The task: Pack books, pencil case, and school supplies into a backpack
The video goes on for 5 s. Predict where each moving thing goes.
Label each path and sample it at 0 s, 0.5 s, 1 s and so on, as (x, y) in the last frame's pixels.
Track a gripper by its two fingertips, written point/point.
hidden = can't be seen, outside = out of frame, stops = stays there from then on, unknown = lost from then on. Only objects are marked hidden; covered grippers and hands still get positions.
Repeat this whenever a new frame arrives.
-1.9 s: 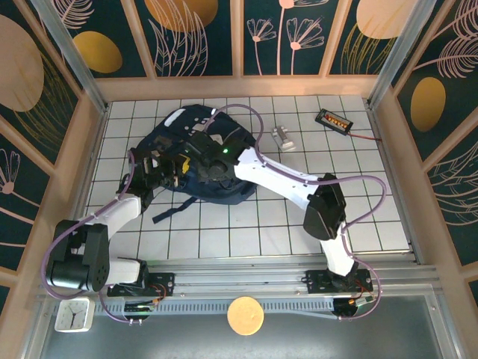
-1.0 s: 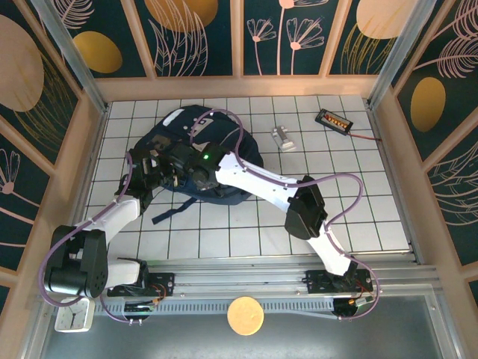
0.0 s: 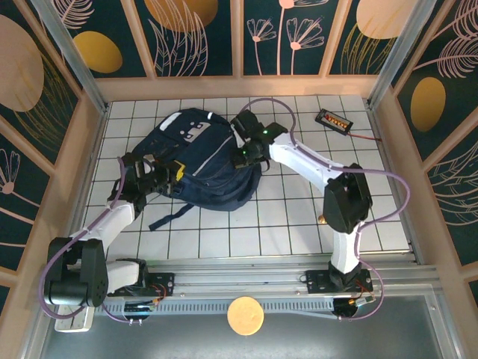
navy blue backpack: (199, 160) (196, 160) (193, 159) (193, 159) (194, 160) (194, 161) (192, 160) (191, 160) (200, 167) (205, 171) (209, 173)
left gripper: (180, 176)/(178, 179) (172, 168)/(166, 184) (168, 163)/(159, 191) (179, 179)/(176, 199) (176, 191)/(175, 194) (171, 191)/(170, 194) (170, 190)/(168, 194) (168, 186)/(165, 191) (163, 178)/(154, 187) (173, 162)/(156, 187) (192, 173)/(184, 198)
right gripper: (235, 165)/(238, 167) (222, 174)/(225, 176) (211, 182)/(214, 184) (211, 182)/(214, 185) (217, 179)/(220, 182) (228, 168)/(230, 171) (228, 155)/(230, 158) (227, 150)/(228, 153) (229, 167)/(231, 169) (232, 179)/(234, 182) (235, 183)/(237, 186)

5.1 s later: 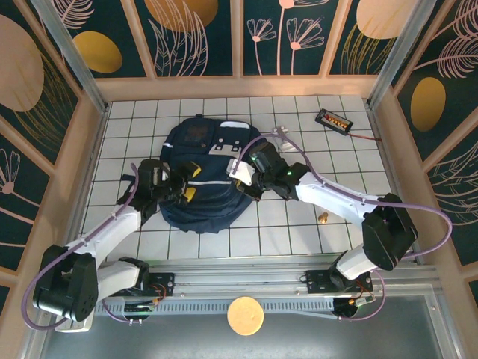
navy blue backpack: (210, 173) (205, 172) (202, 171) (206, 168) (206, 165) stops
left gripper: (196, 175)/(189, 200) (189, 191)/(184, 218) (187, 195)/(183, 223) (186, 199)/(184, 213) (184, 196)/(180, 209) (183, 185)/(173, 213) (176, 181)/(158, 206) (164, 150)/(129, 145) (154, 161)/(116, 158) (149, 162)/(110, 169) (145, 160)/(106, 174)
right gripper: (235, 184)/(238, 187) (237, 174)/(239, 177) (236, 171)/(238, 174) (233, 174)/(235, 177) (235, 171)/(237, 174) (240, 164)/(242, 167) (280, 122)/(308, 112) (317, 125)/(350, 126) (335, 156)/(370, 155) (322, 159)/(359, 157) (322, 162)/(360, 164)

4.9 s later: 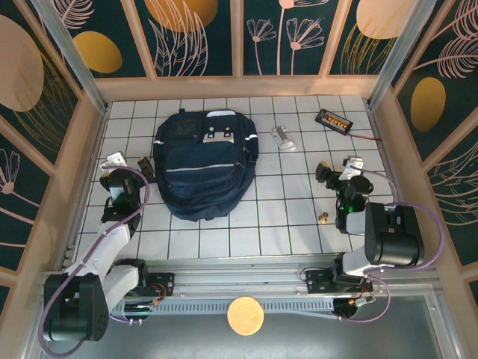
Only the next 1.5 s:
left gripper: (143, 159)/(105, 174) (149, 161)/(111, 174) (152, 159)/(113, 172) (155, 161)/(115, 172)

